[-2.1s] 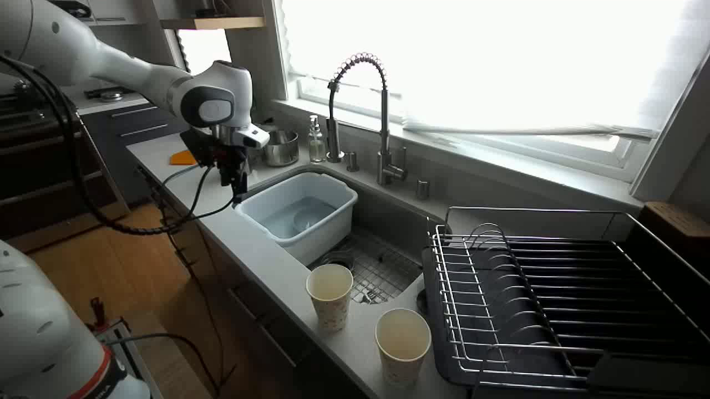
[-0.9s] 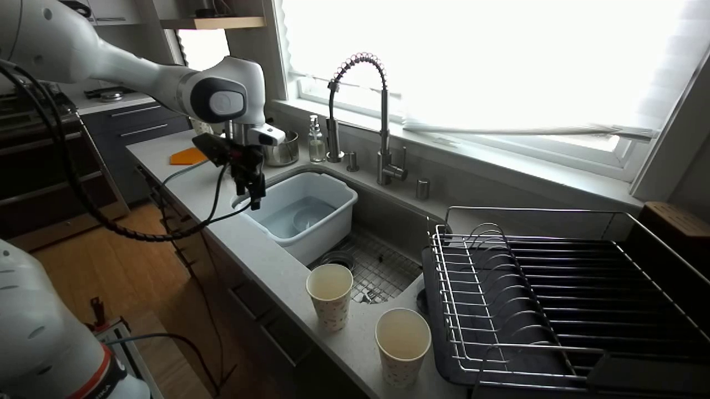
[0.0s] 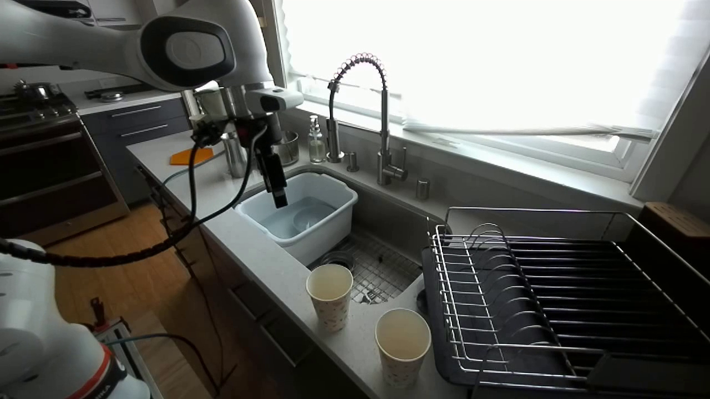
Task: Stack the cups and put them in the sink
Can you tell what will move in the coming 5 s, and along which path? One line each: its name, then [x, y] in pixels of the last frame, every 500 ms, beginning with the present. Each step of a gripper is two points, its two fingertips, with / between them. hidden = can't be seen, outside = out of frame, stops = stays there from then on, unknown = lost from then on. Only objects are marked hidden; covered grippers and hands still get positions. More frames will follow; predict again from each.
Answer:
patterned paper cup: [330, 297] [330, 297] [330, 297] [330, 297] [330, 297] [330, 297] [328, 299] [328, 298] [348, 269] [382, 253] [393, 293]
gripper: [283, 206]/[273, 193] [289, 212]/[277, 199] [305, 254]/[287, 232] [314, 297]/[297, 266] [327, 310]/[313, 275] [329, 323]/[319, 286] [328, 327]/[323, 306] [330, 315]/[329, 313] [350, 272]/[350, 271] [375, 249]/[375, 247] [381, 305]/[382, 302]

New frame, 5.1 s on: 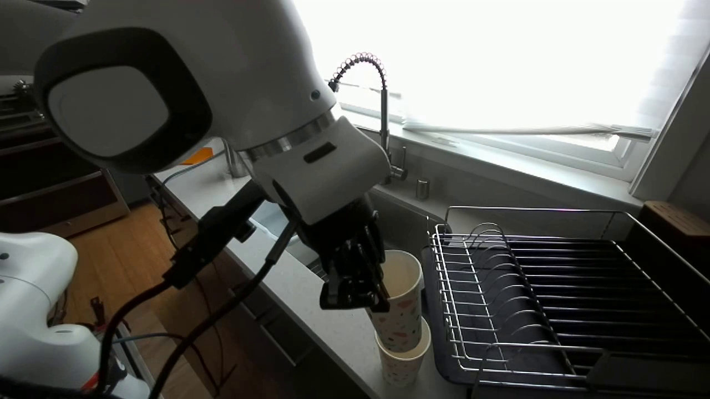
patterned paper cup: [394, 299] [398, 308] [401, 311] [401, 322] [403, 342] [402, 345] [399, 343] [391, 333] [378, 305] [362, 249] [359, 236]
patterned paper cup: [403, 347] [403, 347] [403, 347] [403, 347] [403, 347] [402, 348] [399, 346] [391, 336] [378, 308] [362, 252] [359, 239]
gripper: [382, 310]/[382, 308] [385, 322]/[385, 319] [390, 321]/[391, 318] [388, 334]/[391, 320] [378, 366]/[390, 318] [370, 391]/[386, 331] outside/[386, 349] [379, 379]/[383, 362] [376, 329]/[377, 326] [360, 243]/[359, 241] [361, 247]/[361, 245]

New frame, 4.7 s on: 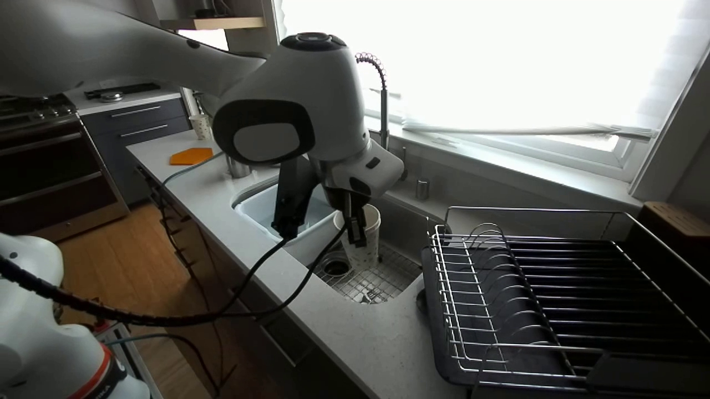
patterned paper cup: [358, 235] [359, 236] [358, 240] [358, 248] [360, 253] [361, 262] [361, 273] [363, 283] [366, 289] [365, 302] hidden
patterned paper cup: [358, 238] [359, 239] [358, 242] [358, 251] [360, 255] [361, 264] [361, 275] [363, 285] [366, 291] [365, 305] hidden
gripper: [361, 247]/[360, 245] [362, 247]/[361, 245] [367, 248]/[367, 246] [356, 257]/[355, 255] [357, 264]/[356, 263] [360, 263]/[359, 262] [362, 282]/[361, 281] [365, 294]/[361, 283] [373, 292]/[363, 268] [383, 269]/[370, 246] [378, 234]/[365, 211]

